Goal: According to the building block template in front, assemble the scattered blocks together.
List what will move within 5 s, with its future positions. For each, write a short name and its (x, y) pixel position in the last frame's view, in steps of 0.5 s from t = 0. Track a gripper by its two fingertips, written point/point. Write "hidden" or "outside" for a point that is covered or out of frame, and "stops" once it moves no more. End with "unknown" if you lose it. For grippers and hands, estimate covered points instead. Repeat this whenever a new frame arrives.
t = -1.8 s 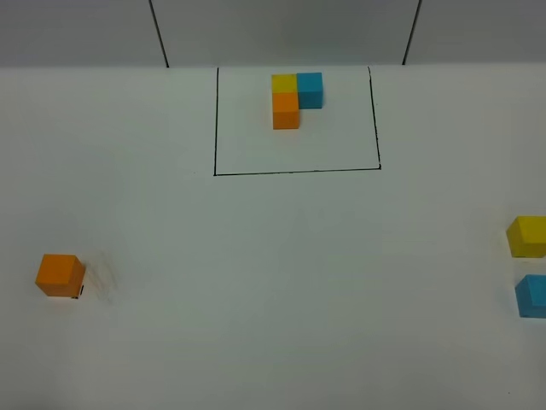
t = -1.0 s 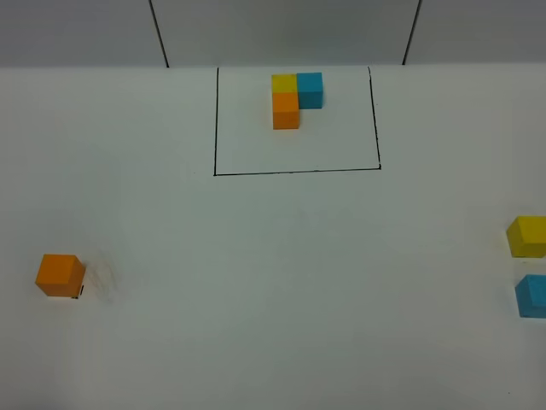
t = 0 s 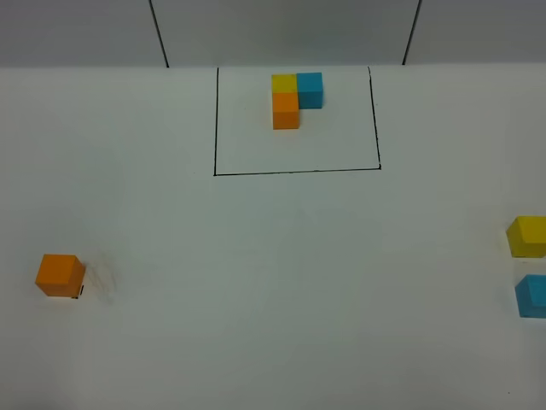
left gripper: outside outside outside outside outside outside (30, 269)/(0, 272) (64, 262)/(13, 265) (87, 268)/(36, 272) (82, 276)/(43, 276) (86, 270)/(48, 269)

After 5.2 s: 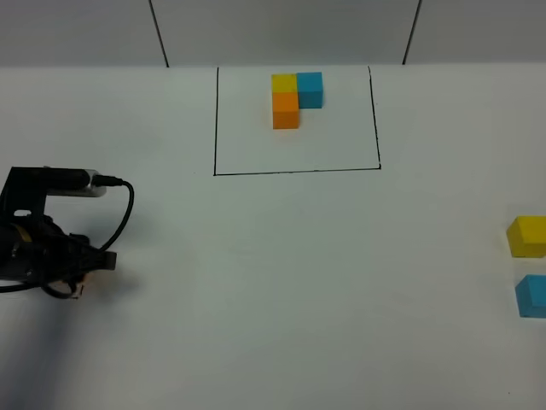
orange cube: (68, 266) (89, 260) (104, 261) (111, 271) (142, 264) (199, 253) (219, 266) (229, 278) (234, 285) stops
left gripper: (88, 267)/(49, 266) (105, 270)/(74, 252) (114, 277)/(95, 247) (111, 291)/(110, 253) (144, 283)/(140, 246) (200, 273)/(197, 236) (220, 286)/(217, 249) (228, 299)/(225, 261) (233, 306)/(231, 269) (234, 303)/(231, 266) (238, 302)/(232, 266)

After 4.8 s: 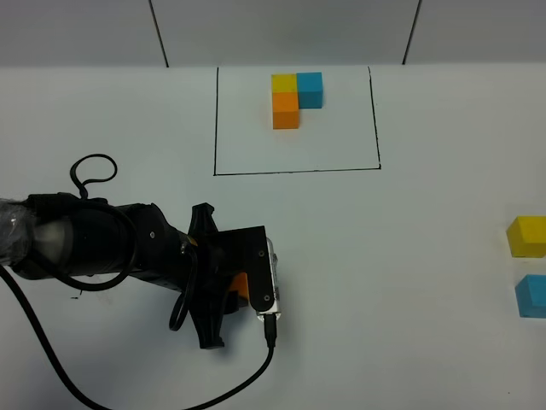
left gripper: (237, 302)/(232, 266) (240, 302)/(233, 266) (242, 302)/(234, 266) (243, 306)/(234, 262) (242, 309)/(233, 254) (242, 300)/(233, 245) (246, 278)/(222, 238) (251, 252)/(208, 232) (232, 232)/(174, 226) (135, 230)/(78, 222) outside

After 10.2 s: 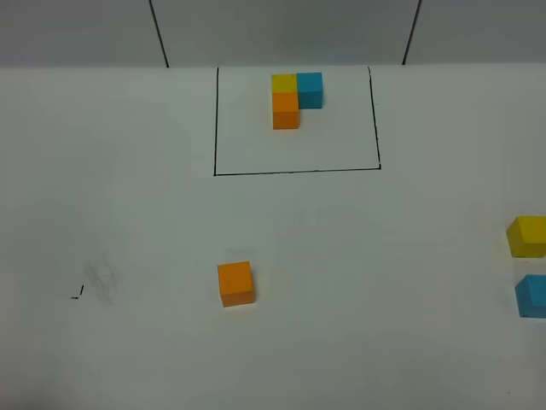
right gripper: outside outside outside outside outside outside outside outside (531, 234)/(544, 232) (525, 234)/(544, 231) (516, 238)/(544, 234)

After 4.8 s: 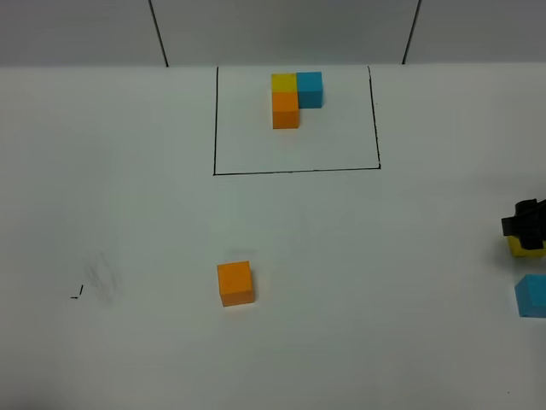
yellow cube: (529, 237) (531, 237) (535, 234) (535, 234) (539, 220) (533, 166) (439, 168) (332, 178) (256, 191) (245, 208) (235, 223)
right gripper: (520, 233)/(544, 230) (513, 242)/(544, 238) (518, 236)/(544, 232) (518, 236)/(544, 232) (521, 220)/(544, 218) (515, 164)/(544, 164) (421, 167)/(454, 164) (315, 179)/(349, 173) (239, 192)/(274, 184) (228, 208)/(263, 202) (218, 222)/(253, 218)

